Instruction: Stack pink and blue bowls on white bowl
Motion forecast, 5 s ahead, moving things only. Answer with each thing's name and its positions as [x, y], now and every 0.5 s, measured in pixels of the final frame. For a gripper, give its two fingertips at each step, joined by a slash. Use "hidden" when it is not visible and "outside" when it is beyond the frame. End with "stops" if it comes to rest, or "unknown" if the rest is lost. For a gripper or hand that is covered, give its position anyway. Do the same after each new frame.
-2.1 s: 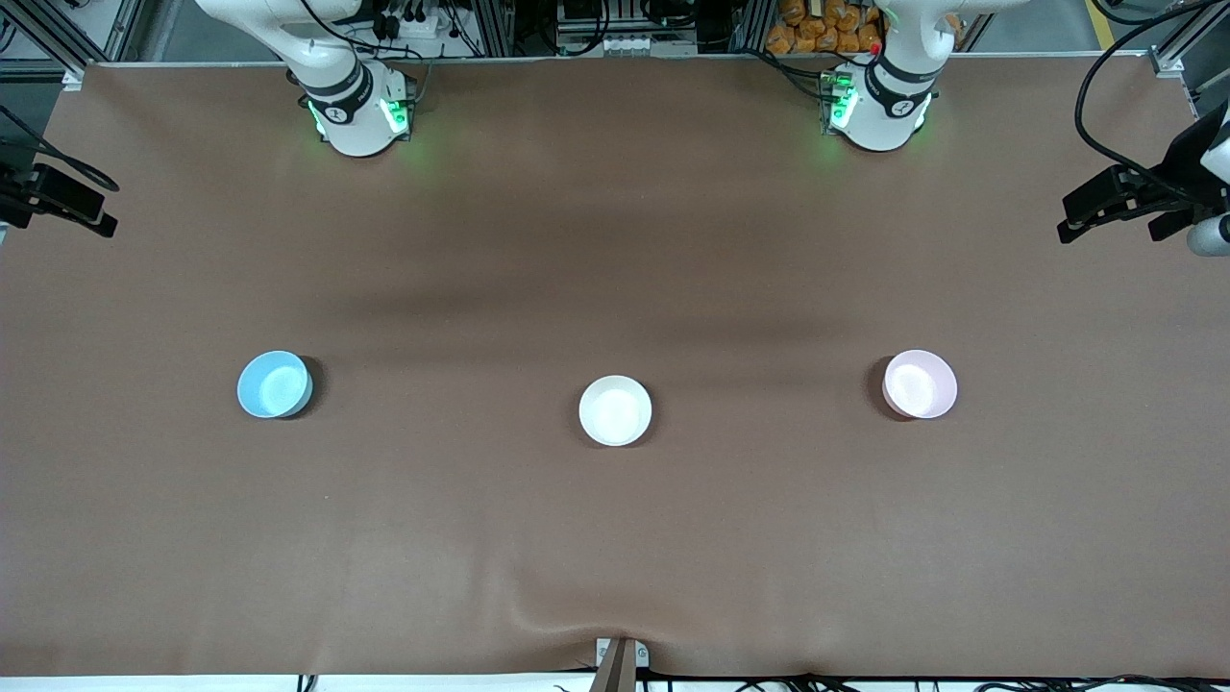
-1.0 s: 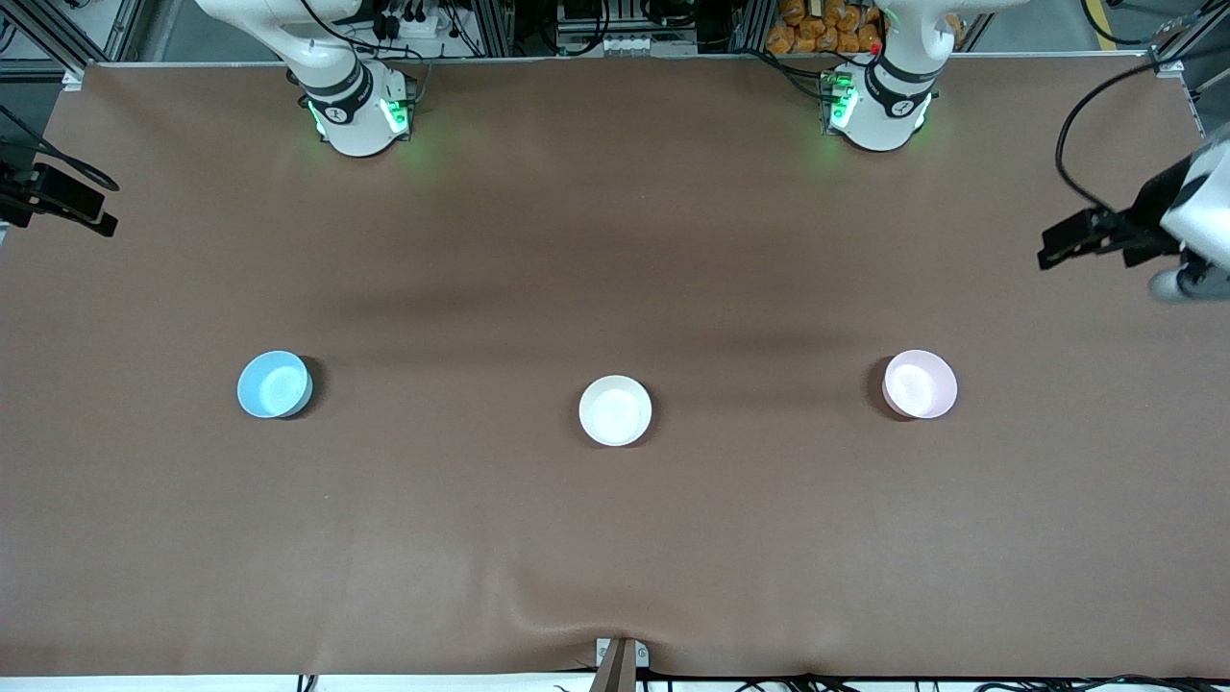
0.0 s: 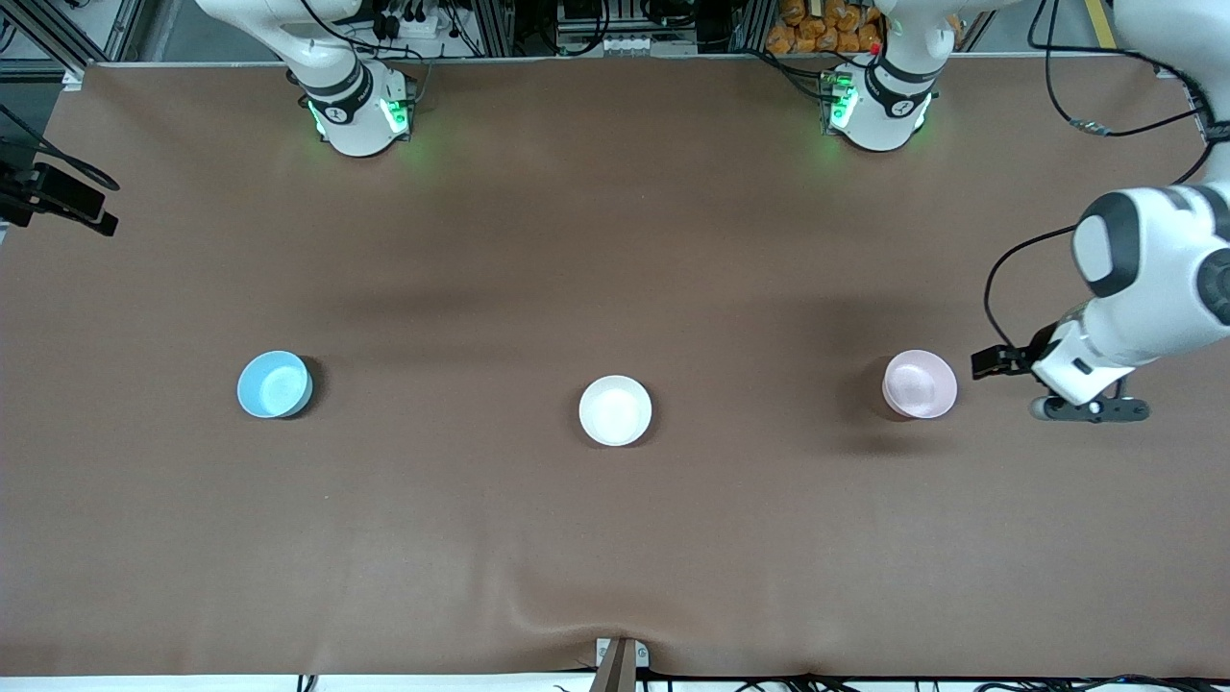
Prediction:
pink bowl: [921, 384] [921, 384] [921, 384] [919, 388] [901, 399] [810, 404] [703, 406] [632, 408] [619, 408] stops
robot's left gripper: [979, 374]/[1038, 375] [948, 393]/[1000, 395] [936, 392]/[974, 395] [947, 392]/[954, 393] [942, 399]/[943, 399] [844, 421]/[845, 421] [723, 410]/[724, 410] [655, 403]/[656, 402] [647, 404]/[648, 404] [642, 399]/[643, 398] [639, 400]/[654, 398]
robot's right gripper: [33, 213]/[111, 222] [33, 213]/[111, 222] [33, 213]/[111, 222] [33, 213]/[111, 222] [28, 214]/[106, 223] [17, 215]/[96, 226] outside/[62, 224] [3, 221]/[79, 236] [86, 292]/[158, 300] [160, 330]/[226, 336] [151, 346]/[209, 356]

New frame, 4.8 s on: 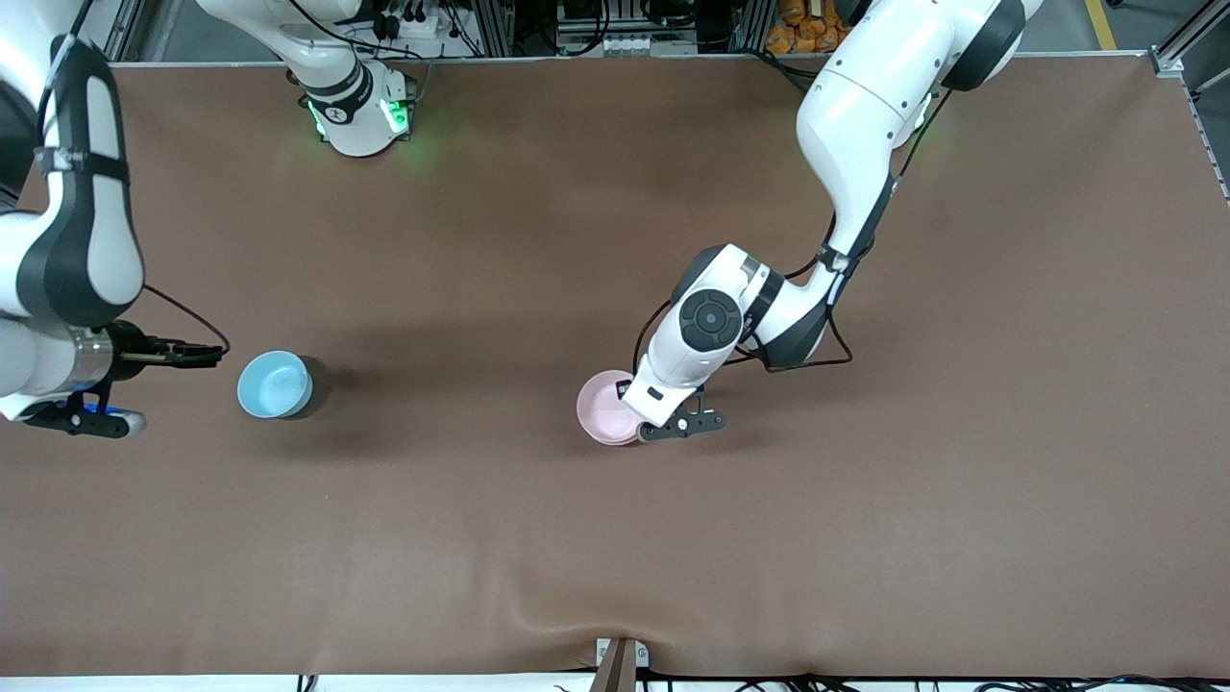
blue bowl: [275, 384] [275, 384] [275, 384] [275, 384] [275, 384] [268, 386] [261, 388] [349, 379] [461, 367] [560, 362] [604, 382]
robot's left gripper: [644, 399]/[647, 398] [630, 407]/[668, 400] [677, 434]/[732, 423] [795, 463]/[855, 457] [894, 416]/[962, 407] [998, 305]/[1081, 300] [1059, 213]/[1148, 208] [1062, 218]/[1149, 216] [1059, 231]/[1141, 230] stops
robot's right gripper: [155, 339]/[215, 348] [160, 360]/[217, 366] [174, 388]/[224, 390] [215, 368]/[258, 371] [236, 374]/[259, 376] [246, 380]/[247, 380] [229, 383]/[230, 383] [310, 374]/[311, 374] [430, 359]/[431, 359] [537, 349]/[538, 349] [573, 371]/[574, 371]

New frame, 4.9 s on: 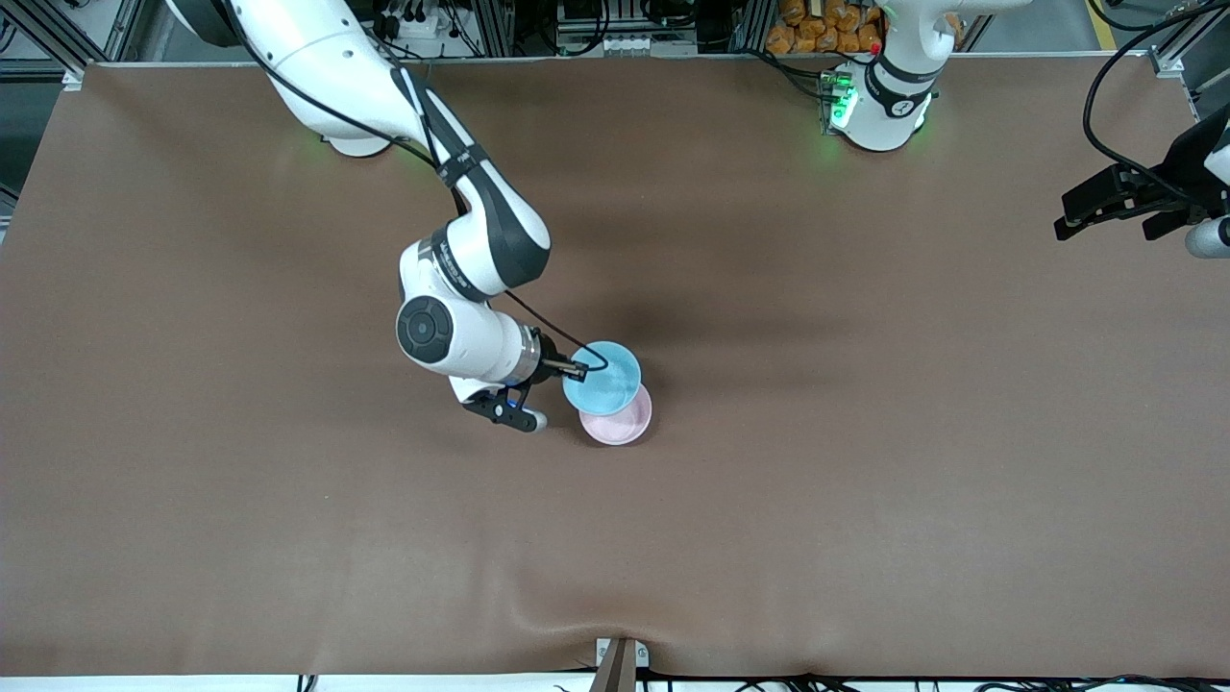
blue bowl: [602, 379] [612, 394] [613, 396] [613, 402] stops
robot's right gripper: [573, 366]/[574, 366] [586, 381]/[587, 381] [586, 383]/[587, 383] [585, 384]/[586, 385] [578, 388]/[597, 397] [524, 395]/[569, 416] [349, 402]/[403, 411] [170, 351]/[229, 351] [63, 270]/[135, 267] [55, 235]/[128, 239] [39, 233]/[116, 236]

